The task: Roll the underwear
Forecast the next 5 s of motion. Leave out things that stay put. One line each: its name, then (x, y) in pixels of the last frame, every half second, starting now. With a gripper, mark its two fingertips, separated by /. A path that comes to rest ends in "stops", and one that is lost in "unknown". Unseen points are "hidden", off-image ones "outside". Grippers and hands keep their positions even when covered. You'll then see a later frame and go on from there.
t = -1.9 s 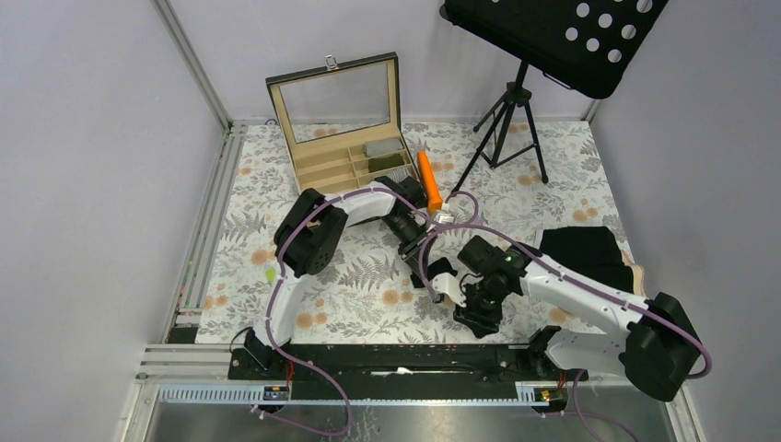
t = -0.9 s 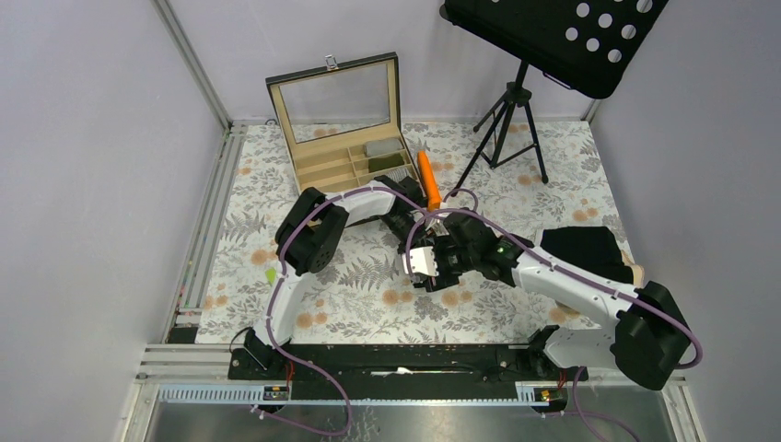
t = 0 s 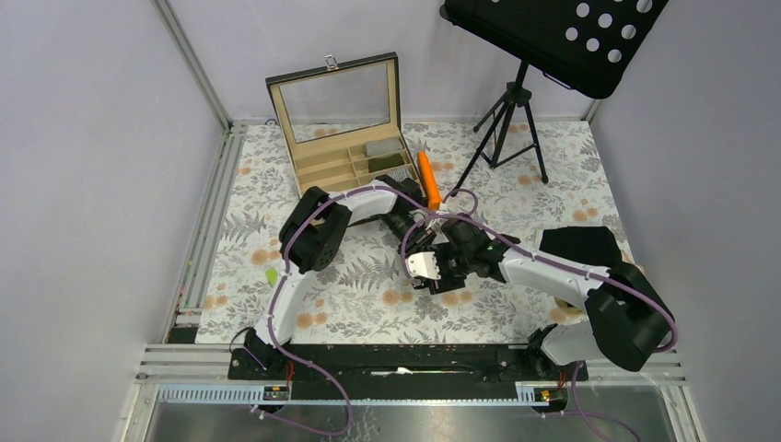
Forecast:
black underwear: (433, 272) (433, 270) (432, 268) (432, 267) (430, 268) (429, 268) (429, 267) (428, 265) (422, 251) (409, 225) (397, 199)
robot's left gripper: (425, 279)/(426, 280) (419, 270)/(421, 273) (373, 194)/(389, 220) (408, 236)/(410, 265) (428, 247)/(427, 272) (431, 249)/(428, 272) (436, 252)/(432, 274) (435, 259)/(434, 266) (432, 260)/(430, 267) (405, 204)/(406, 212) (376, 178)/(378, 185)
robot's right gripper: (439, 281)/(433, 260) (436, 274)/(436, 274) (437, 267)/(437, 266) (437, 265)/(437, 263) (436, 265)/(437, 263) (438, 263)/(439, 261) (437, 263)/(438, 261) (437, 265)/(439, 259) (440, 212)/(451, 193) (465, 209)/(484, 188) (470, 222)/(489, 201)

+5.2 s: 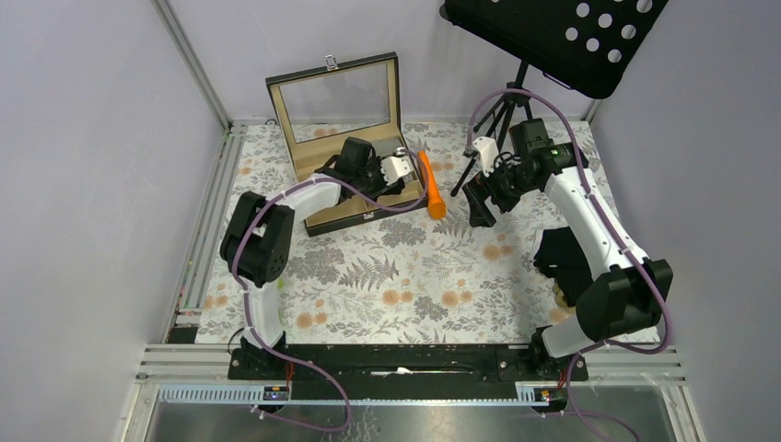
robot's left gripper: (382, 183)/(385, 189) (384, 187)/(387, 194) (388, 197)/(390, 204) (398, 196)/(401, 202) (390, 197)/(393, 203) (383, 197)/(389, 206) (381, 196)/(388, 207) (380, 188)/(388, 200) (375, 199)/(381, 207) (380, 186)/(387, 197) (397, 190)/(398, 191)
robot's right gripper: (471, 223)/(490, 203) (472, 224)/(492, 203) (472, 224)/(491, 204) (473, 231)/(492, 211) (473, 231)/(492, 211) (475, 232)/(494, 212) (467, 236)/(486, 214) (454, 269)/(461, 259) (454, 270)/(463, 260) (458, 271)/(470, 259) (460, 268)/(472, 256)

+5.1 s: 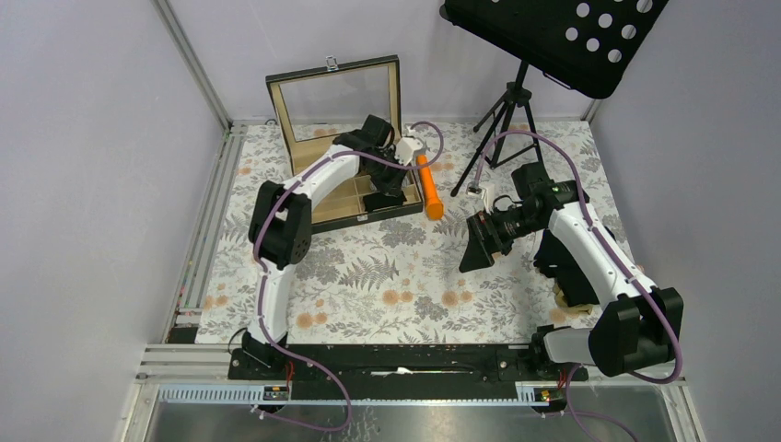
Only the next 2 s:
robot's left gripper: (398, 193)/(399, 194) (397, 194)/(398, 195) (372, 208)/(373, 209) (377, 202)/(378, 203) (396, 196)/(397, 197)

